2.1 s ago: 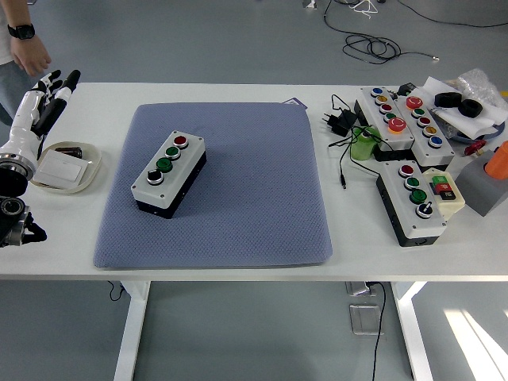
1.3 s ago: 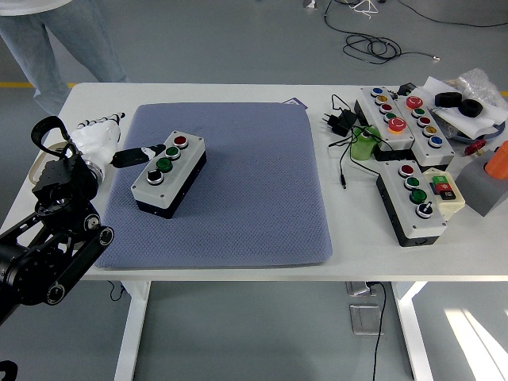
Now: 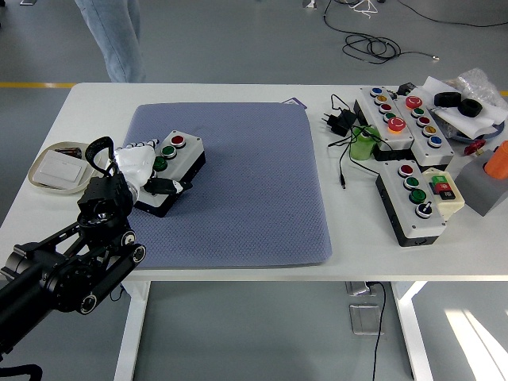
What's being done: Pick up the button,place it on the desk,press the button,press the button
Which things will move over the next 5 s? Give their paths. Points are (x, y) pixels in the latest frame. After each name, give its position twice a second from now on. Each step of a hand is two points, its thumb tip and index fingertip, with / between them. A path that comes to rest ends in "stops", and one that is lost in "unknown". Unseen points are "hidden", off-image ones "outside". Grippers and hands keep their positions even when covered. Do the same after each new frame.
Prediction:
grey four-button control box: (167, 173) (163, 171) (166, 163) (196, 173) (221, 189) (221, 194) (220, 198) stops
white and black robot hand: (190, 186)/(157, 141) (171, 197)/(150, 141) (165, 187)/(152, 131) (187, 196)/(190, 145) (206, 211)/(225, 162) (207, 215)/(225, 167) (204, 218)/(224, 172) (202, 218)/(224, 170) (201, 201)/(222, 144) (199, 182)/(216, 128) (198, 183)/(214, 156)

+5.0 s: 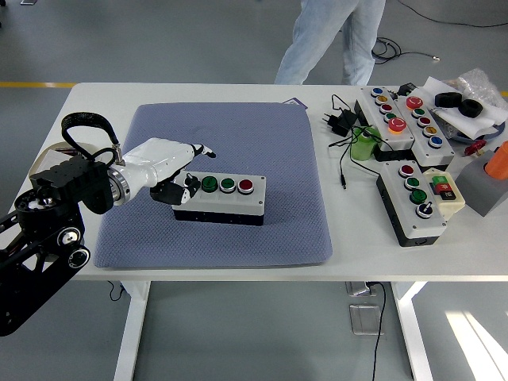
white and black robot hand: (198, 183)/(214, 156) (210, 200)/(229, 173) (210, 207)/(226, 181) (212, 208)/(229, 182) (223, 198)/(241, 174) (240, 209)/(256, 186) (230, 207)/(245, 182) (226, 207)/(241, 182) (219, 177)/(228, 152) (196, 117)/(191, 89) (65, 32)/(56, 25)

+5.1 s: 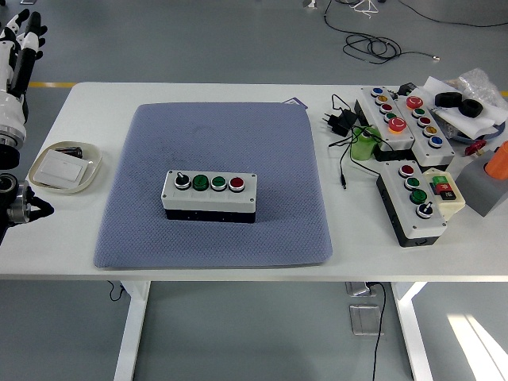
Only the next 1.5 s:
white and black robot hand: (36, 14)/(26, 12) (17, 77)/(14, 56) (28, 58)/(62, 65) (47, 69)/(79, 76)

